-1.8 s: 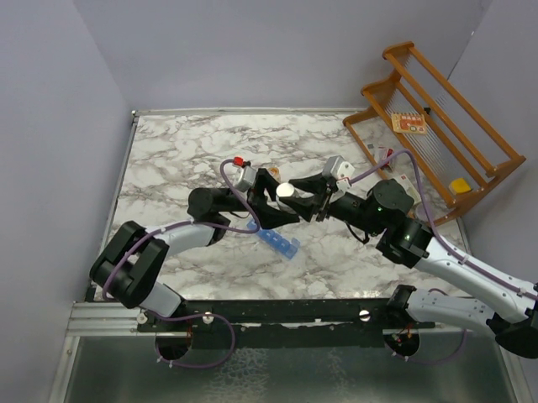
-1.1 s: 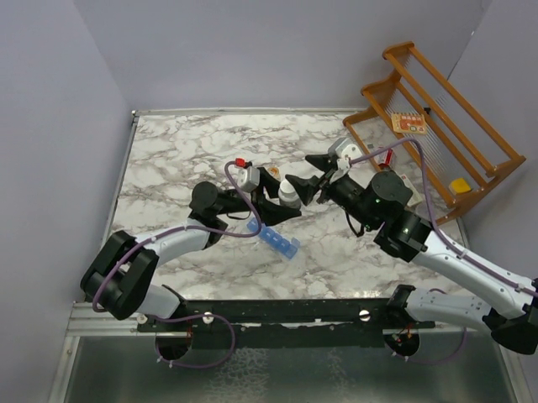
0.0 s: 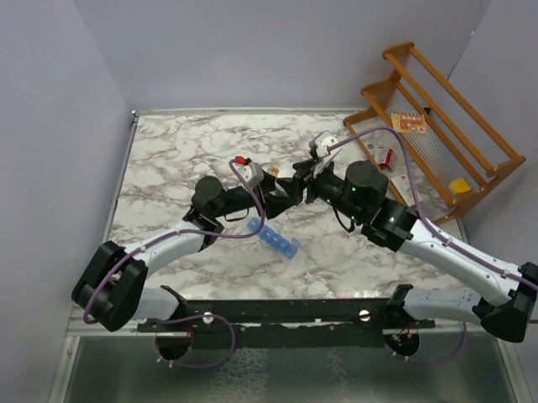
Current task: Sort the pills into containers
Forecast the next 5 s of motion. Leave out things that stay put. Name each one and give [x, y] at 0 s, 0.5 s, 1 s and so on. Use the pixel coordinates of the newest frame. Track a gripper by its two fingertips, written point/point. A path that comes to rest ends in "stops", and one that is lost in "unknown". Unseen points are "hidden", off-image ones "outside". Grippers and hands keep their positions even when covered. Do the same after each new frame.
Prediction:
white pill bottle: [282, 186] [282, 185] [282, 185] [290, 206] [293, 213] [291, 202] [285, 187] stops
white bottle cap: [285, 175] [283, 174] [283, 174] [293, 196] [296, 204] [295, 193] [290, 176] stops
robot's left gripper: [292, 184]/[298, 198] [291, 183]/[297, 197] [291, 184]/[297, 198] [301, 201]/[302, 219] [305, 211]/[304, 230] [305, 200]/[308, 217] [292, 179]/[301, 194] stops
robot's right gripper: [277, 179]/[292, 165] [275, 177]/[286, 168] [276, 177]/[286, 168] [285, 201]/[292, 187] [280, 216]/[293, 181] [294, 183]/[315, 160] [286, 179]/[308, 162] [280, 175]/[301, 160] [280, 174]/[292, 166] stops

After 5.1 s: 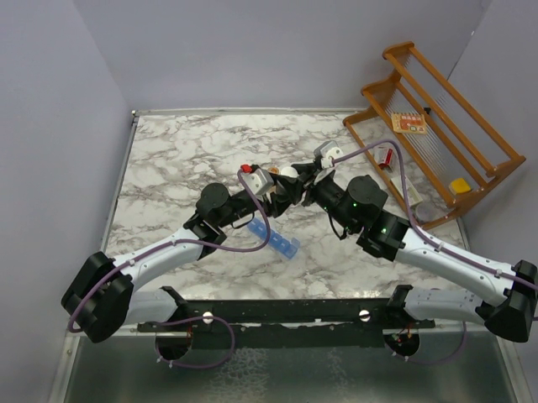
white pill bottle: [284, 184] [288, 195] [291, 208] [291, 222] [292, 211] [291, 189] [285, 186] stops
white bottle cap: [288, 173] [293, 185] [297, 199] [298, 216] [298, 203] [297, 179] [290, 175] stops
robot's left gripper: [291, 178]/[300, 192] [293, 181]/[301, 197] [302, 203]/[303, 223] [304, 218]/[302, 237] [307, 209]/[308, 227] [295, 182]/[303, 197] [288, 178]/[298, 192] stops
robot's right gripper: [279, 174]/[291, 165] [283, 179]/[294, 169] [290, 204]/[297, 190] [290, 223]/[300, 191] [297, 192]/[320, 163] [284, 181]/[309, 165] [285, 174]/[306, 163] [281, 176]/[297, 166] [278, 176]/[291, 168] stops

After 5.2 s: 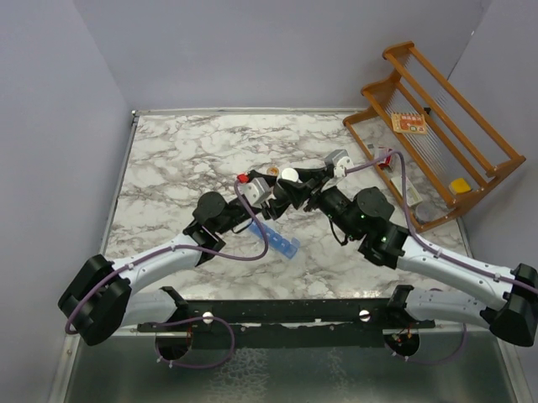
white pill bottle: [283, 186] [289, 200] [291, 222] [295, 228] [298, 214] [293, 196] [291, 194] [291, 193] [290, 192] stops
white bottle cap: [289, 175] [296, 191] [297, 217] [301, 223] [306, 206] [299, 186] [298, 184] [298, 183] [297, 182] [296, 181] [295, 178]
robot's left gripper: [289, 178]/[299, 193] [297, 191]/[303, 209] [304, 216]/[303, 236] [309, 224]/[306, 243] [309, 206]/[311, 224] [300, 185]/[307, 202] [298, 185]/[306, 201] [298, 185]/[306, 201] [297, 183]/[305, 199] [296, 181]/[304, 197] [293, 179]/[303, 194]
robot's right gripper: [280, 178]/[291, 170] [289, 194]/[298, 181] [290, 220]/[296, 204] [290, 226]/[304, 190] [294, 200]/[317, 170] [291, 195]/[312, 174] [289, 184]/[311, 167] [287, 183]/[307, 167] [286, 182]/[306, 167] [283, 180]/[300, 168] [283, 178]/[305, 164]

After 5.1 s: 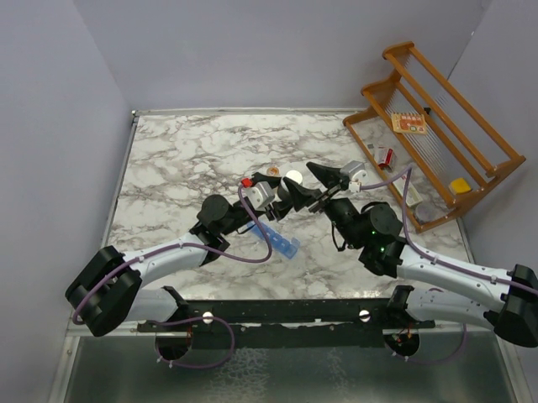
white pill bottle: [287, 189] [285, 188] [285, 188] [285, 188] [285, 188] [288, 192] [292, 201] [294, 216] [294, 221] stops
white bottle cap: [294, 177] [292, 176] [292, 176] [292, 176] [292, 176] [295, 181] [299, 192] [306, 210] [297, 215] [292, 213] [296, 214]
robot's left gripper: [293, 178]/[302, 193] [291, 177]/[301, 192] [291, 177]/[301, 192] [291, 177]/[301, 192] [291, 177]/[301, 192] [293, 179]/[302, 194] [299, 190]/[306, 207] [304, 212]/[305, 231] [306, 218]/[306, 236] stops
robot's right gripper: [284, 177]/[306, 162] [284, 177]/[305, 163] [283, 177]/[303, 165] [280, 179]/[300, 166] [285, 176]/[295, 169] [286, 178]/[298, 170] [293, 191]/[303, 180] [306, 215]/[313, 201] [286, 216]/[293, 201] [290, 217]/[296, 202] [289, 211]/[309, 179]

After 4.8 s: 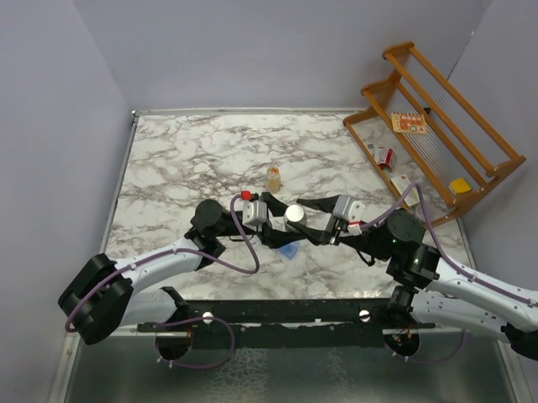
white pill bottle: [294, 219] [296, 223] [294, 216] [292, 209] [292, 207] [292, 207] [291, 206] [292, 208] [294, 218] [294, 224] [286, 221]
white bottle cap: [295, 212] [297, 215] [296, 207] [295, 200] [295, 198] [295, 198] [295, 197] [295, 199] [298, 201] [312, 187] [317, 179]
robot's left gripper: [306, 216]/[307, 235] [308, 218]/[309, 235] [301, 203]/[306, 219] [300, 201]/[306, 217] [299, 200]/[305, 216] [299, 200]/[305, 216] [299, 200]/[305, 216] [299, 200]/[305, 216] [304, 212]/[306, 230] [304, 221]/[305, 239] [293, 214]/[298, 230]
robot's right gripper: [289, 217]/[297, 198] [294, 194]/[316, 168] [292, 198]/[312, 177] [285, 203]/[302, 184] [284, 200]/[300, 183] [284, 199]/[301, 182] [287, 198]/[301, 184] [288, 198]/[297, 188] [293, 205]/[301, 192] [307, 184]/[318, 174] [314, 178]/[327, 171]

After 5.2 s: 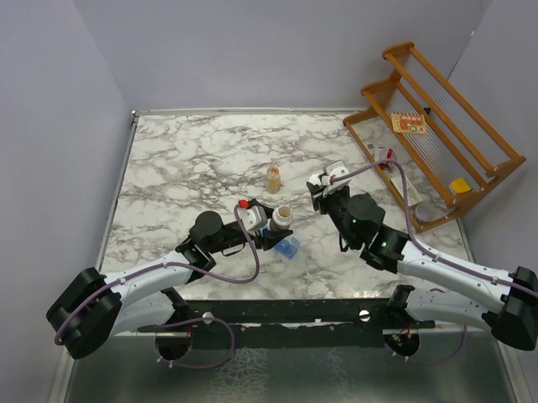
white pill bottle: [281, 219] [275, 223] [272, 228] [272, 240] hidden hidden hidden hidden hidden hidden hidden
robot's left gripper: [286, 214]/[292, 229] [276, 223]/[283, 236] [272, 232]/[280, 244] [271, 245]/[279, 256] [271, 256]/[279, 267] [269, 262]/[277, 273] [270, 260]/[278, 271] [270, 260]/[278, 271] [272, 259]/[280, 270] [270, 265]/[279, 275] [271, 265]/[280, 275]
robot's right gripper: [309, 181]/[321, 175] [306, 176]/[317, 170] [304, 176]/[315, 171] [303, 176]/[314, 171] [304, 172]/[316, 167] [308, 175]/[319, 171] [317, 189]/[328, 187] [324, 189]/[334, 187] stops

